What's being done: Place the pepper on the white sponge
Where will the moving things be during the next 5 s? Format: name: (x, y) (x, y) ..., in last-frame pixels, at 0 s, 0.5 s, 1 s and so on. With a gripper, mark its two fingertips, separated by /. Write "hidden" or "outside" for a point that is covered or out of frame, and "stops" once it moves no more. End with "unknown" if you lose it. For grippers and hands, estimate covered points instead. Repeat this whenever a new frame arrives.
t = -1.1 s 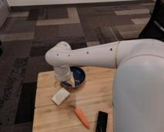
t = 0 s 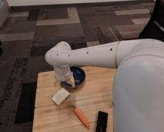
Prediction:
robot's right gripper: (58, 86)/(74, 85) (58, 86)/(74, 85) (58, 86)/(74, 85) (58, 86)/(74, 85) (58, 86)/(74, 85) (58, 90)/(74, 87) (63, 101)/(78, 94) (64, 104)/(79, 96) (65, 108)/(80, 100) (70, 115)/(85, 107) (72, 119)/(86, 111)

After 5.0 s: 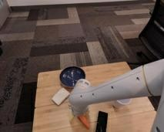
orange toy carrot: (81, 116) (78, 112) (75, 108) (72, 104) (72, 102) (68, 98) (64, 98) (64, 99) (65, 100) stops
robot's right gripper: (72, 119)/(86, 111) (79, 116)/(81, 114) (76, 111)/(77, 110) (71, 101)/(72, 100) (71, 99)/(72, 98) (66, 94)/(67, 93) (61, 95)/(62, 94) (62, 98)/(63, 97) stops

